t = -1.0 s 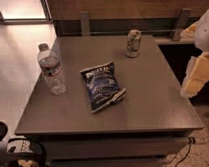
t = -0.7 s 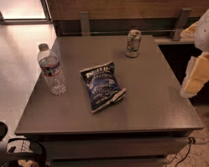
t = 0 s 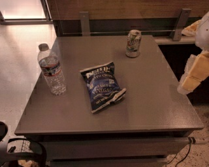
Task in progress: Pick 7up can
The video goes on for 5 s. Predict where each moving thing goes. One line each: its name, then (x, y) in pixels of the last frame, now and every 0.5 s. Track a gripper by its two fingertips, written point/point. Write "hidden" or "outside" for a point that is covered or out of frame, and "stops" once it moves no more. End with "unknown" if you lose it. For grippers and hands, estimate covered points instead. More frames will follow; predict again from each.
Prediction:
robot gripper: (181, 91)/(183, 32) (177, 75)/(196, 23) (174, 62)/(203, 16) (169, 57)/(198, 14) (159, 47)/(184, 13) (149, 45)/(170, 17) (141, 48)/(159, 25) (137, 48)/(154, 27) (134, 48)/(150, 29) (131, 48)/(145, 32) (128, 44)/(138, 34)

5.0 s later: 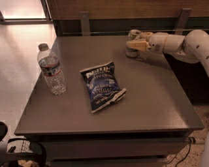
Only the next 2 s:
robot gripper: (128, 44)/(138, 34) (128, 44)/(137, 34) (127, 44)/(136, 34) (127, 43)/(135, 34) (126, 40)/(136, 32)

